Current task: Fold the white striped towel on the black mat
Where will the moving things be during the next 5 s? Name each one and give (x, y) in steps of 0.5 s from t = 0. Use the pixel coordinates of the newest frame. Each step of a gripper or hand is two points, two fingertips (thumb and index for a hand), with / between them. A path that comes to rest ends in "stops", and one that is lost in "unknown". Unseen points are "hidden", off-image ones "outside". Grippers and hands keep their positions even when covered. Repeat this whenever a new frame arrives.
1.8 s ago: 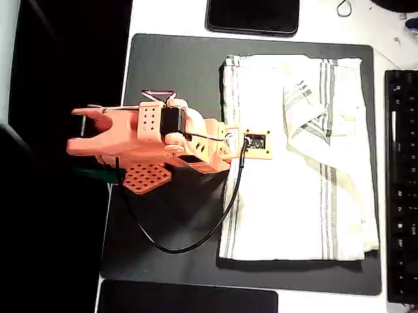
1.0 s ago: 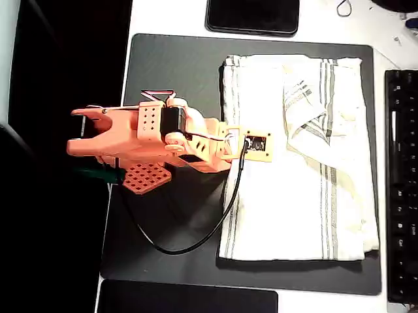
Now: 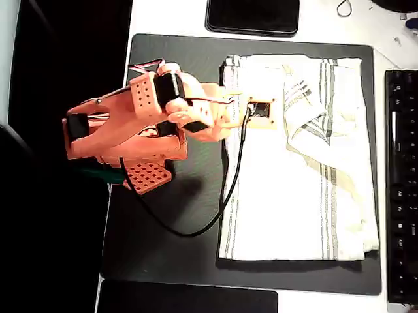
human hand: outside outside outside outside outside (103, 302)/(115, 306) (103, 279)/(115, 276) (71, 292)/(83, 293) (76, 283)/(85, 287) (88, 282)/(96, 286) (95, 303)/(103, 305)
gripper: (205, 131)/(205, 131) (242, 108)/(243, 108) (271, 92)/(272, 92) (273, 101)/(285, 89) (281, 103)/(282, 103) (306, 78)/(306, 78) (315, 49)/(320, 32) (271, 81)/(270, 61) (271, 86)/(272, 65) (270, 74)/(271, 53) (275, 82)/(275, 80)

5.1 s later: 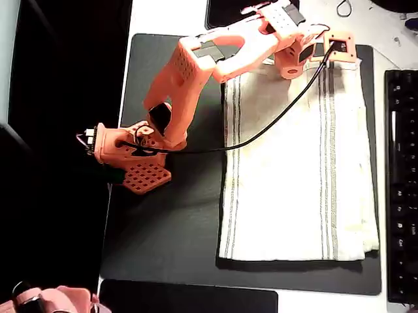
white striped towel: (297, 159) (299, 170) (299, 183) (299, 210) (299, 218) stops
gripper: (276, 82)/(276, 81) (273, 83)/(274, 81) (267, 132)/(267, 130) (271, 211)/(271, 209) (274, 249)/(276, 241) (270, 235)/(279, 219) (278, 193)/(292, 177) (294, 194)/(309, 180) (306, 204)/(306, 204) (349, 255)/(354, 247) (321, 233)/(329, 218)

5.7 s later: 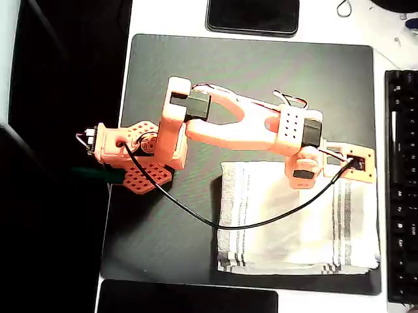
white striped towel: (298, 218) (299, 218) (303, 198) (310, 165) stops
gripper: (281, 184)/(283, 165) (278, 187)/(278, 184) (305, 154)/(305, 152) (298, 129)/(297, 125) (290, 137)/(289, 129) (249, 147)/(249, 146) (227, 161)/(227, 160) (225, 165)/(225, 165) (211, 166)/(211, 166) (203, 167)/(203, 167) (203, 167)/(203, 167)

